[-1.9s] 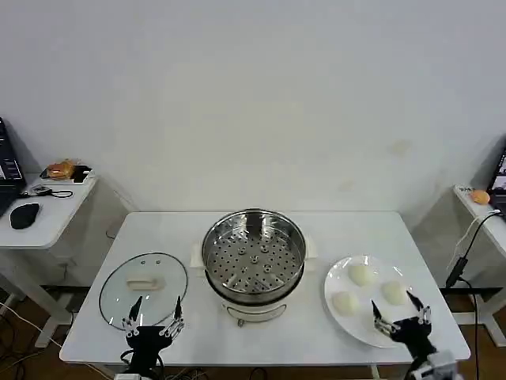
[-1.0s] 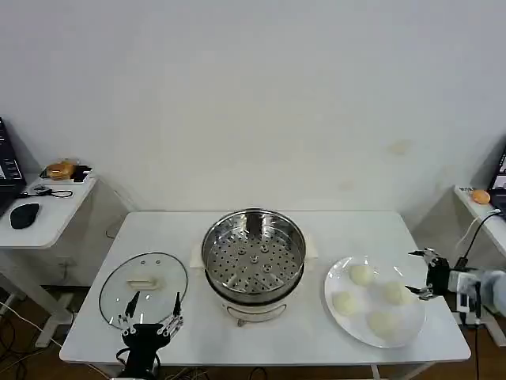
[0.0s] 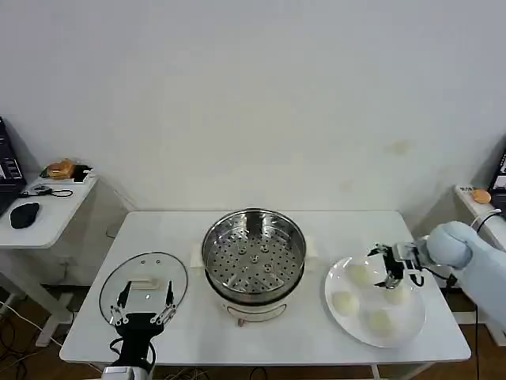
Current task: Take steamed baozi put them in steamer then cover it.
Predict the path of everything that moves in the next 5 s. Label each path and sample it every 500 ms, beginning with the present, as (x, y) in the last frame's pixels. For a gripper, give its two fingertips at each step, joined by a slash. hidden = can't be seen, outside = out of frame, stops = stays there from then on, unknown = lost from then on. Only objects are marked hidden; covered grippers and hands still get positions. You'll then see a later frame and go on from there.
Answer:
white baozi: (361, 275) (361, 274) (360, 274) (364, 262) (369, 248) (321, 238) (272, 228) (253, 227) (252, 231) stops
robot's left gripper: (135, 280)/(170, 280) (132, 279)/(167, 279) (130, 280)/(166, 279) (130, 280)/(165, 279) (130, 277)/(166, 277) (125, 277)/(161, 276) (120, 277)/(156, 275) (118, 277)/(154, 276) (119, 278)/(155, 276) (119, 276)/(155, 274) (112, 270)/(149, 268)
robot's right gripper: (367, 285)/(361, 260) (359, 286)/(352, 263) (358, 284)/(353, 266) (364, 281)/(358, 264) (362, 248)/(357, 230) (302, 208)/(296, 189) (257, 236)/(244, 219) (257, 244)/(240, 232) (261, 247)/(239, 235) (271, 230)/(250, 214) (331, 238)/(315, 215)

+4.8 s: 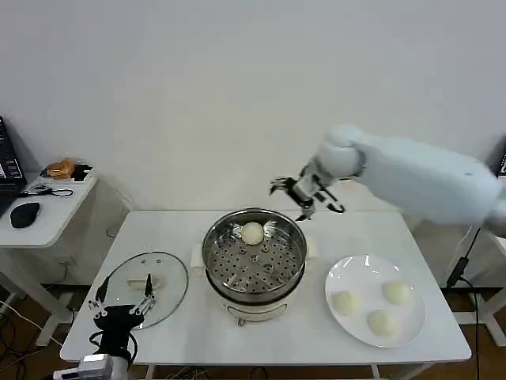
white baozi: (345, 302) (345, 302) (345, 302) (345, 302) (344, 302) (348, 291) (337, 267) (291, 243) (249, 229) (231, 247) (228, 253)
robot's left gripper: (113, 274)/(149, 272) (109, 270)/(145, 267) (109, 272)/(145, 270) (106, 273)/(142, 270) (106, 274)/(142, 271) (108, 273)/(144, 270) (110, 268)/(146, 266) (107, 266)/(144, 264) stops
robot's right gripper: (306, 226)/(288, 205) (351, 272)/(338, 246) (360, 314)/(348, 287) (356, 318)/(345, 292) (346, 315)/(339, 296) (350, 304)/(346, 290) (345, 253)/(341, 239) (288, 223)/(286, 207) (242, 246)/(240, 229) (227, 263)/(226, 247) (227, 268)/(226, 242)

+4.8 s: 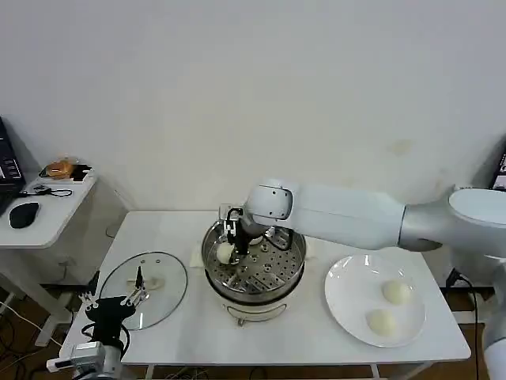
white baozi: (381, 322) (381, 322) (381, 322) (381, 322) (381, 322) (381, 322) (381, 322) (383, 319) (385, 305) (358, 243) (310, 215)
robot's left gripper: (103, 268)/(139, 265) (106, 268)/(142, 264) (111, 266)/(147, 264) (119, 269)/(154, 267) (120, 273)/(155, 271) (118, 276)/(153, 274) (118, 277)/(153, 275) (118, 277)/(153, 275) (117, 274)/(152, 273) (113, 271)/(149, 269) (108, 272)/(144, 269)
robot's right gripper: (226, 268)/(225, 243) (235, 260)/(233, 234) (295, 251)/(289, 223) (362, 287)/(353, 258) (395, 324)/(384, 295) (388, 334)/(377, 306) (383, 336)/(374, 309) (382, 332)/(375, 312) (383, 313)/(376, 294) (360, 249)/(356, 229) (303, 216)/(296, 196)

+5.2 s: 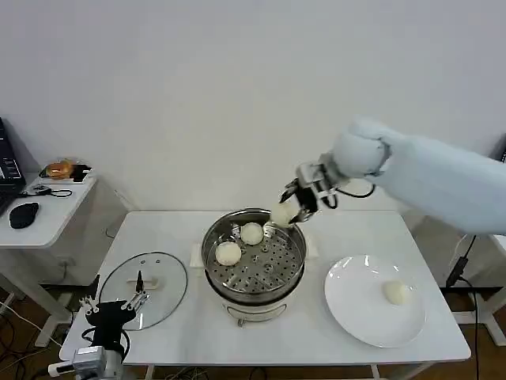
white baozi: (285, 214) (257, 260) (252, 274) stops
white baozi: (396, 292) (396, 292) (396, 292) (396, 292) (396, 292) (396, 292) (396, 292) (396, 292) (396, 291) (393, 279) (350, 226)
robot's right gripper: (282, 231)/(273, 212) (260, 276)/(247, 259) (262, 289)/(241, 269) (265, 273)/(245, 250) (319, 255)/(308, 228) (385, 283)/(376, 256) (402, 300)/(394, 274) (400, 306)/(393, 281) (397, 303)/(393, 286) (394, 290)/(390, 273) (347, 238)/(344, 220)

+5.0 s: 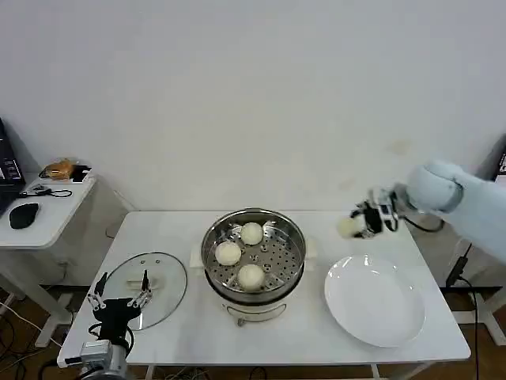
white baozi: (350, 226) (286, 222) (279, 241) (277, 246) stops
robot's left gripper: (111, 270)/(146, 268) (105, 269)/(141, 267) (102, 268)/(138, 266) (102, 269)/(137, 267) (102, 270)/(137, 268) (102, 271)/(137, 268) (103, 275)/(138, 272) (108, 279)/(142, 278) (104, 284)/(137, 289) (122, 291)/(142, 306) (133, 283)/(146, 300)
robot's right gripper: (347, 238)/(344, 220) (285, 235)/(284, 216) (277, 253)/(278, 235) (276, 257)/(277, 240) (273, 261)/(274, 237) (272, 244)/(274, 218) (265, 222)/(277, 196) (303, 201)/(328, 185) (353, 239)/(381, 231) (372, 255)/(402, 251) (375, 264)/(405, 261)

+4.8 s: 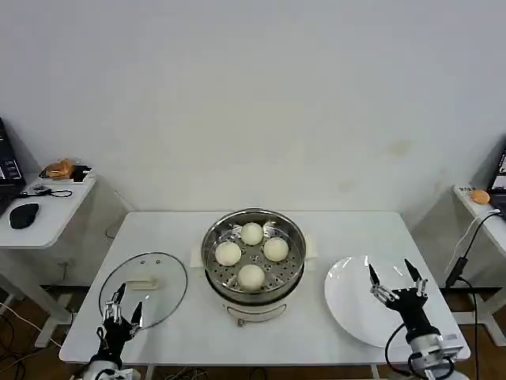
glass lid with cream handle: (144, 291) (144, 291) (144, 291) (144, 291) (144, 290) (139, 286) (124, 275) (117, 261) (134, 247) (168, 242) (202, 239)
robot's left gripper: (131, 288)/(146, 304) (131, 275)/(142, 291) (131, 268)/(140, 285) (136, 263)/(145, 280) (142, 269)/(142, 269) (144, 268)/(144, 268) (136, 260)/(136, 260) (114, 240)/(114, 240) (133, 221)/(133, 221) (167, 218)/(167, 218) (202, 215)/(202, 215)
robot's right gripper: (373, 260)/(404, 257) (375, 270)/(406, 266) (372, 273)/(403, 270) (369, 276)/(399, 273) (367, 278)/(398, 274) (368, 277)/(398, 274) (363, 280)/(393, 274) (358, 285)/(388, 278) (353, 291)/(383, 283) (339, 295)/(368, 286) (326, 297)/(354, 287)

